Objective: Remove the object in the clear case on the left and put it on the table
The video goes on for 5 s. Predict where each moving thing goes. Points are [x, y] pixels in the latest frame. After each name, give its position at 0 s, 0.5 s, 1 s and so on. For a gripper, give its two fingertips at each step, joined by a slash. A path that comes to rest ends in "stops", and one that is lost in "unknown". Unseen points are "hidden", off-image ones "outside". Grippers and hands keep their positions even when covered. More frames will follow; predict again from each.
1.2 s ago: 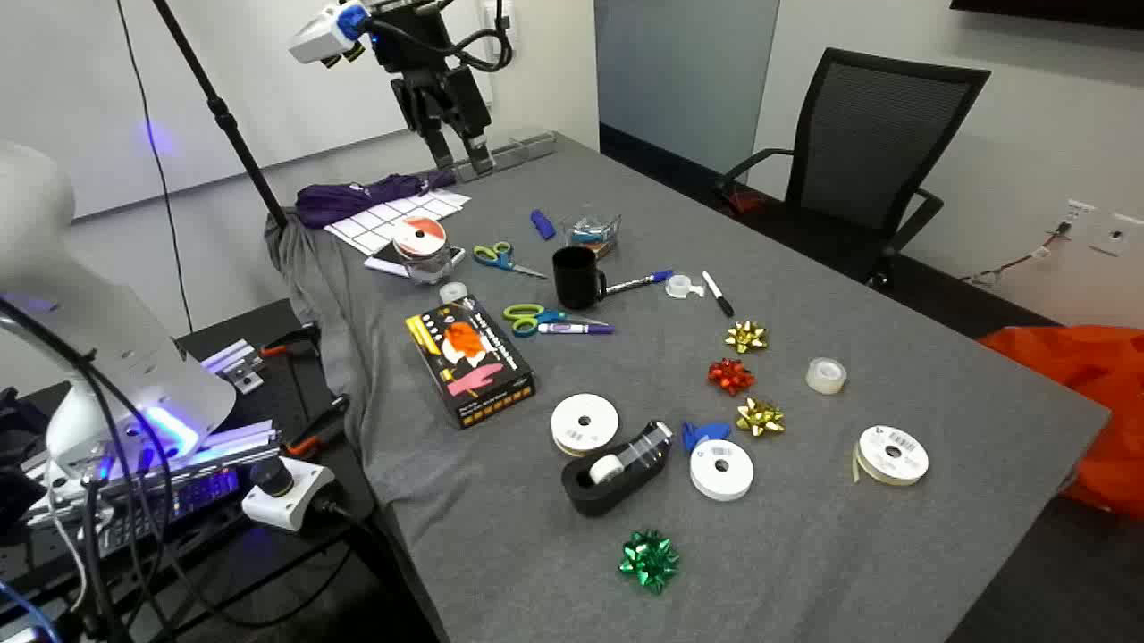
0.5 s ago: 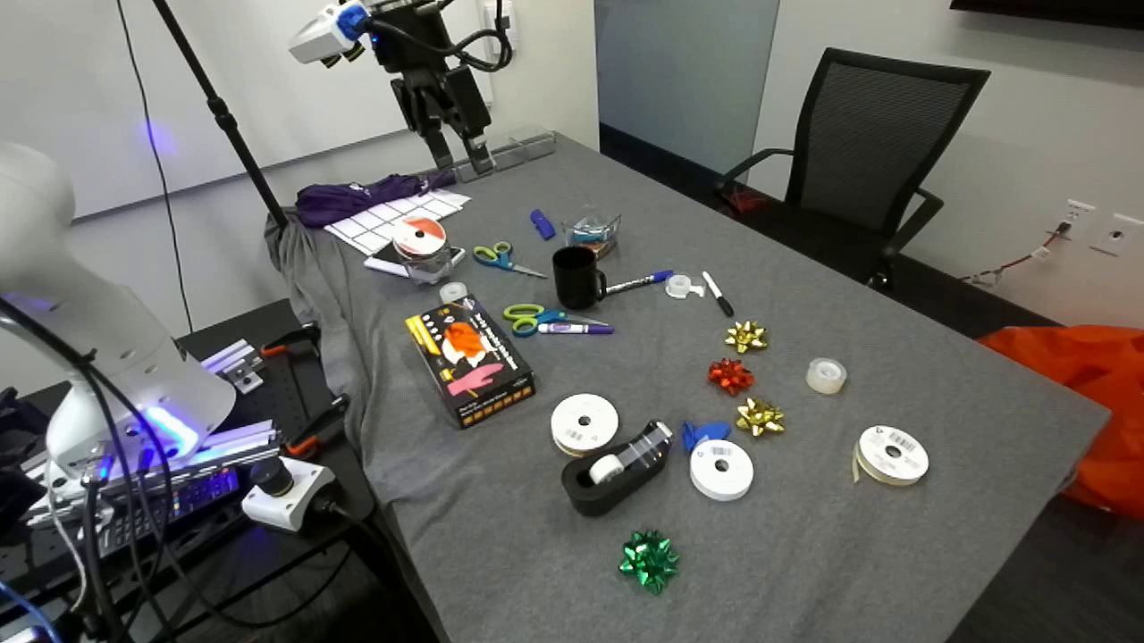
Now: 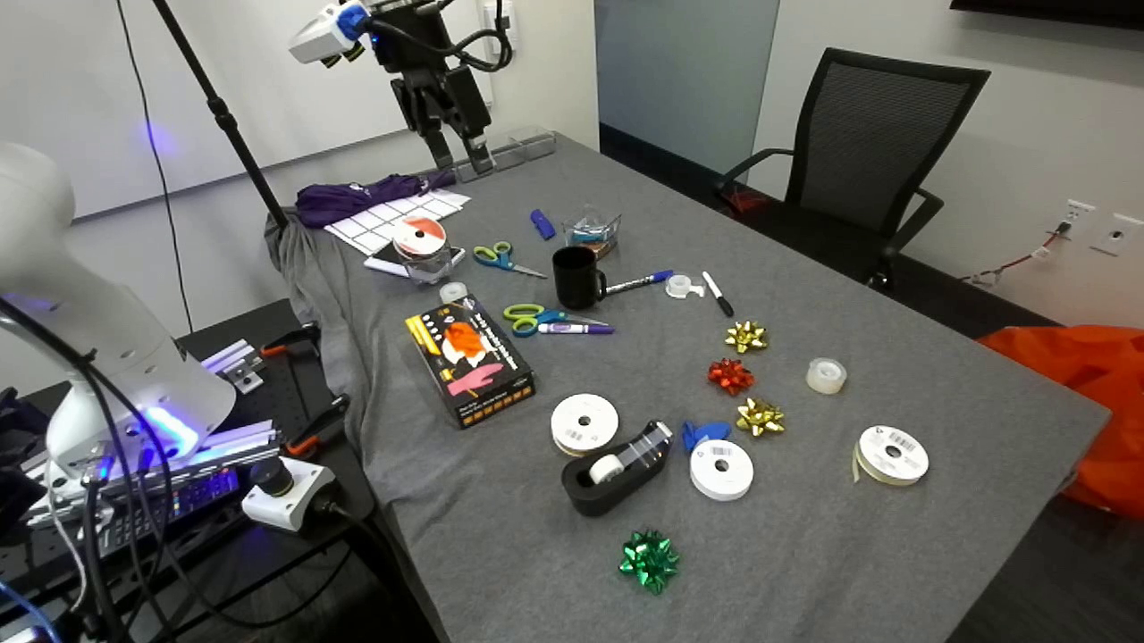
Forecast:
gripper: [485, 166]/[448, 163] [485, 165]/[448, 163] [463, 183]/[424, 173] [444, 195]/[405, 180] [447, 188]/[409, 175] [435, 199]/[403, 190] [426, 223]/[396, 211] [422, 222]/[393, 211] [420, 221]/[391, 211] [415, 224]/[385, 215] [419, 230]/[389, 222]

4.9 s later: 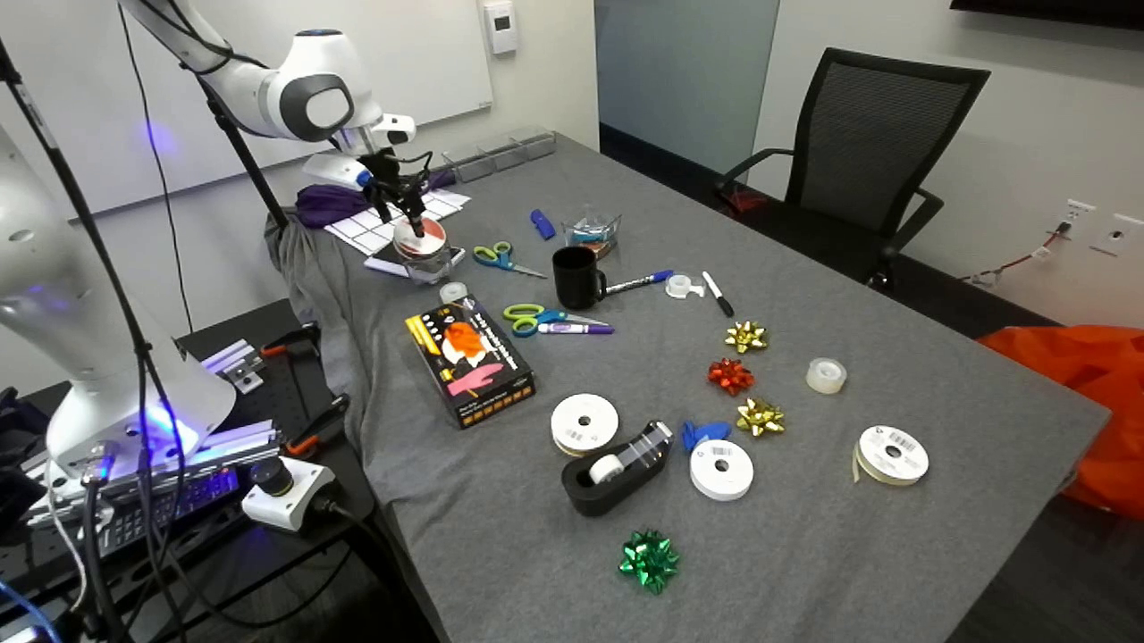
orange and white ribbon spool: [420, 238] [421, 236] [422, 234] [415, 210] [407, 187] [403, 164] [438, 157] [473, 185] [489, 231] [496, 251] [501, 269]
gripper: [419, 229]/[389, 220] [421, 237]/[397, 232] [419, 231]/[408, 228] [414, 226]/[405, 224] [403, 206]/[393, 204] [400, 164]/[391, 160] [436, 156]/[429, 152] [471, 184]/[464, 181] [483, 233]/[477, 232] [489, 255]/[483, 255] [499, 267]/[492, 267]

